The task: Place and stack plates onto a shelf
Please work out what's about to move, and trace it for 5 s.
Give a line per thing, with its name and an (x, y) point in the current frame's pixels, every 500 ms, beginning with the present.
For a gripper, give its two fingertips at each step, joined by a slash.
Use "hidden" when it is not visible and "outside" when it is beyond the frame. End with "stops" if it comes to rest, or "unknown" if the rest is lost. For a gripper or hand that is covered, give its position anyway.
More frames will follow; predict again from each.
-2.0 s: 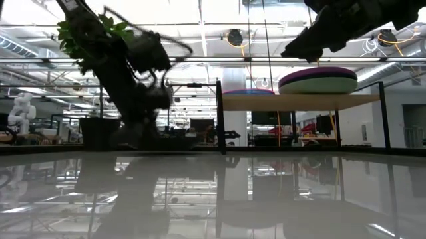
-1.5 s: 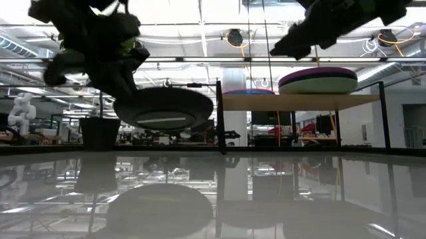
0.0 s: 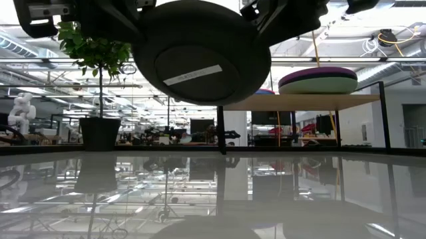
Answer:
black plate: (201, 52) (221, 39) (242, 25) (260, 13) (286, 41) (306, 62) (314, 68) (317, 71) stops
robot's left gripper: (151, 38)/(146, 39) (182, 1)/(168, 6) (176, 10)/(172, 8) (162, 19)/(162, 13) (158, 29)/(157, 25) (149, 53)/(149, 50) (147, 67)/(149, 62) (148, 65)/(149, 59) (143, 27)/(139, 17) (126, 17)/(124, 15) (126, 44)/(124, 43)
robot's right gripper: (246, 61)/(245, 61) (252, 68)/(252, 68) (273, 30)/(273, 30) (275, 8)/(275, 8) (289, 40)/(289, 40) (310, 64)/(310, 64) (319, 70)/(319, 70) (317, 68)/(317, 68) (293, 36)/(293, 38) (291, 42)/(290, 43) (305, 57)/(304, 57)

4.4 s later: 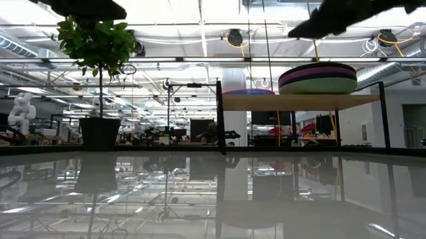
robot's left gripper: (127, 15)/(125, 13) (127, 38)/(125, 37) (121, 61)/(119, 60) (108, 75)/(106, 74) (102, 52)/(100, 50) (98, 49)/(96, 47) (94, 42)/(92, 41) (94, 43)/(93, 43) (97, 48)/(97, 48) (100, 52)/(100, 52) (107, 58)/(107, 58)
robot's right gripper: (288, 37)/(287, 39) (302, 54)/(302, 54) (314, 77)/(314, 77) (320, 84)/(320, 84) (329, 77)/(329, 77) (339, 69)/(339, 69) (340, 70)/(340, 70) (340, 64)/(340, 64) (339, 56)/(339, 56) stops

